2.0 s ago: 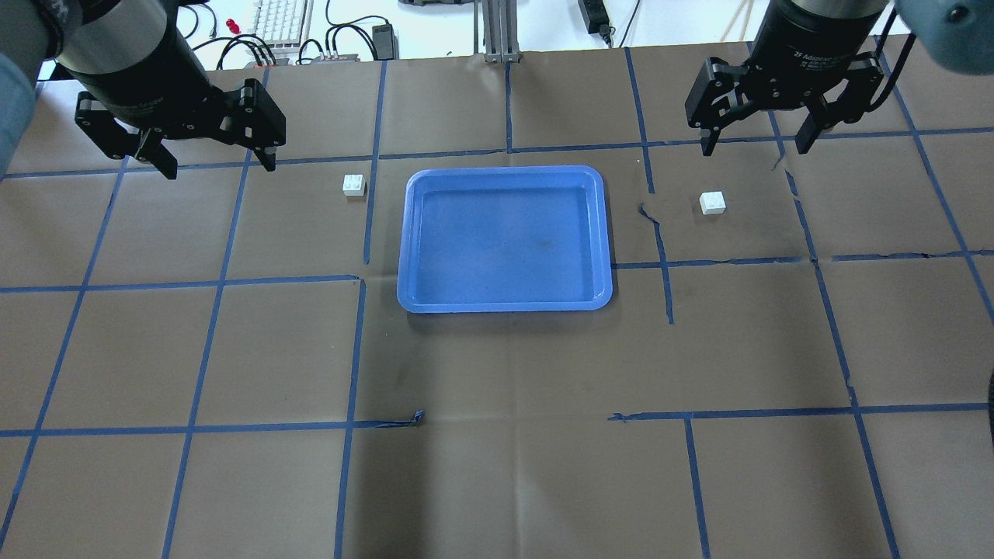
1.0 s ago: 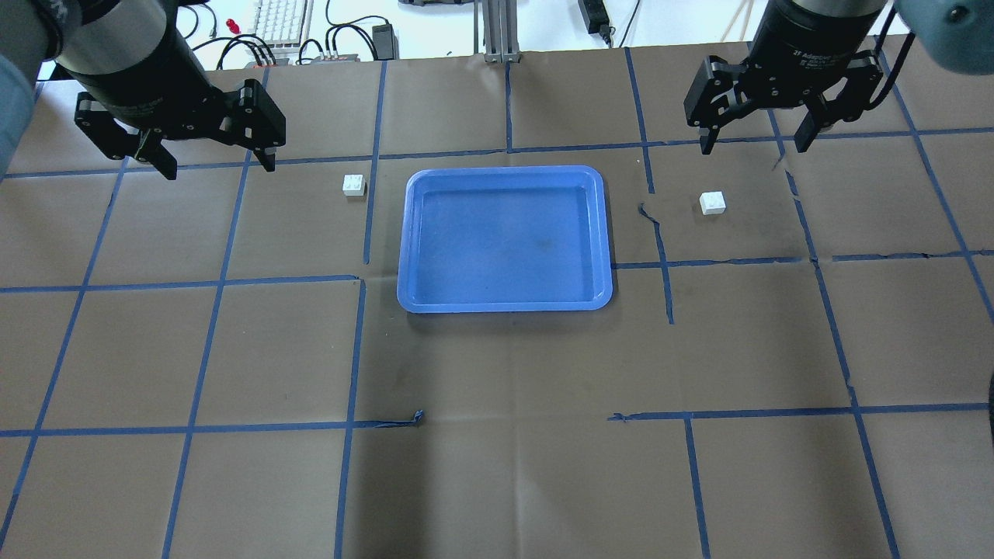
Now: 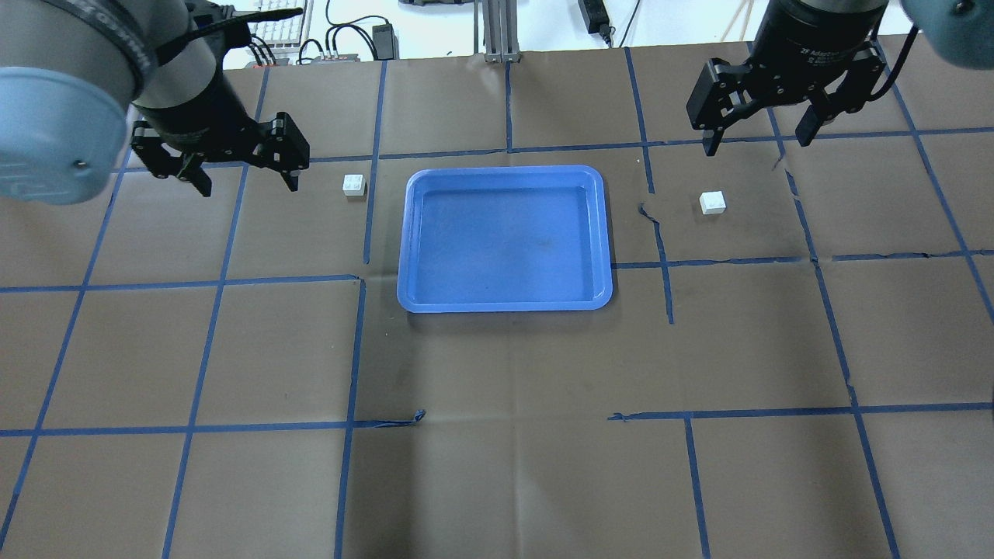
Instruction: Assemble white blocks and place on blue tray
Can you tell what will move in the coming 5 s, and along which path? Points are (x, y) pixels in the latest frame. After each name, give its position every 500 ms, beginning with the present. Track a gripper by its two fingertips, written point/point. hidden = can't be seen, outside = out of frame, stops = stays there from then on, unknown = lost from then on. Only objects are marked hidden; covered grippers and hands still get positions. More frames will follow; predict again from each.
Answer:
white block: (354, 186) (354, 186) (354, 186) (354, 186) (351, 177) (376, 173) hidden hidden hidden hidden hidden
white block: (711, 203) (711, 203) (711, 203) (711, 203) (711, 203) (711, 203) (711, 203) (711, 203) (711, 201) (716, 190) (715, 177)
robot's left gripper: (241, 164)/(310, 159) (286, 146)/(342, 143) (313, 163)/(363, 163) (333, 178)/(372, 183) (345, 176)/(362, 179) (369, 163)/(386, 170) (444, 183)/(454, 198) (477, 221)/(480, 239) (496, 237)/(498, 255) (499, 226)/(501, 265) (485, 194)/(488, 244)
robot's right gripper: (713, 155)/(795, 139) (735, 155)/(787, 108) (791, 147)/(797, 88) (802, 152)/(783, 98) (769, 180)/(749, 131) (741, 199)/(724, 154) (732, 215)/(716, 173) (725, 226)/(711, 185) (720, 217)/(711, 189) (722, 197)/(717, 181) (730, 176)/(725, 159)

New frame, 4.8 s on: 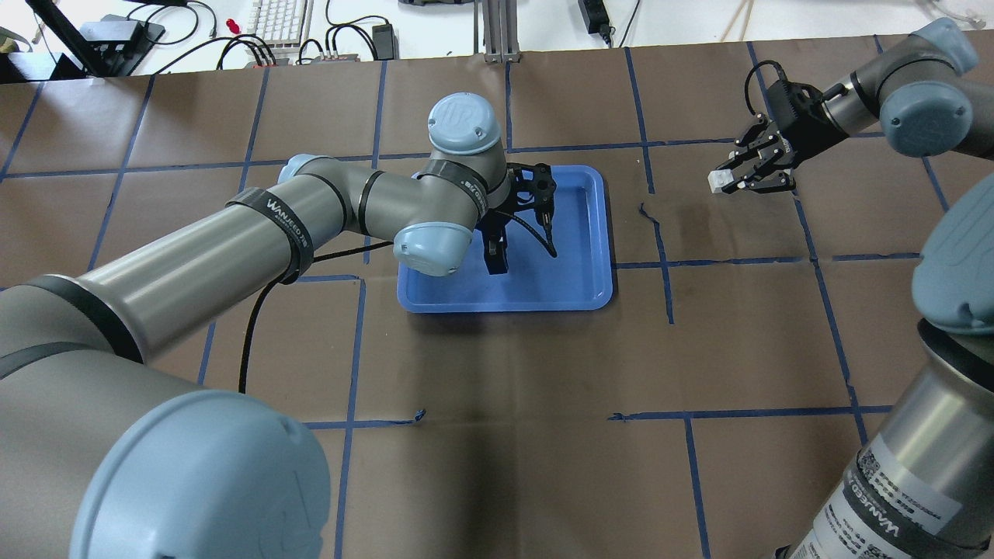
white block: (721, 180) (707, 174) (668, 195) (582, 211) (530, 227) (526, 239) (524, 246) (518, 248) stops
robot's left gripper: (496, 208)/(499, 256) (448, 180)/(451, 234) (355, 173)/(362, 235) (320, 156)/(347, 215) (285, 169)/(343, 207) (244, 175)/(321, 187) (229, 175)/(311, 180) stops
robot's right gripper: (729, 180)/(725, 163) (714, 185)/(710, 167) (641, 213)/(637, 195) (554, 224)/(555, 206) (526, 238)/(529, 220) (527, 250)/(529, 232) (524, 256)/(527, 239) (518, 259)/(520, 242) stops

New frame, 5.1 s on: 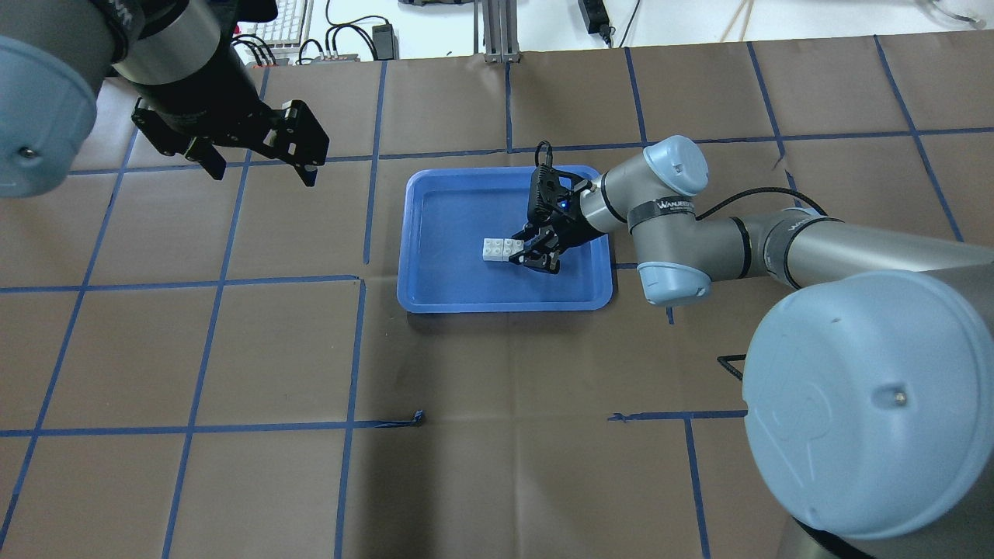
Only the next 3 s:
robot's right gripper: (514, 260)/(517, 242) (514, 261)/(517, 239) (515, 260)/(520, 230) (534, 241)/(549, 199) (594, 205)/(629, 171) (681, 186)/(745, 166) (694, 172)/(780, 173)

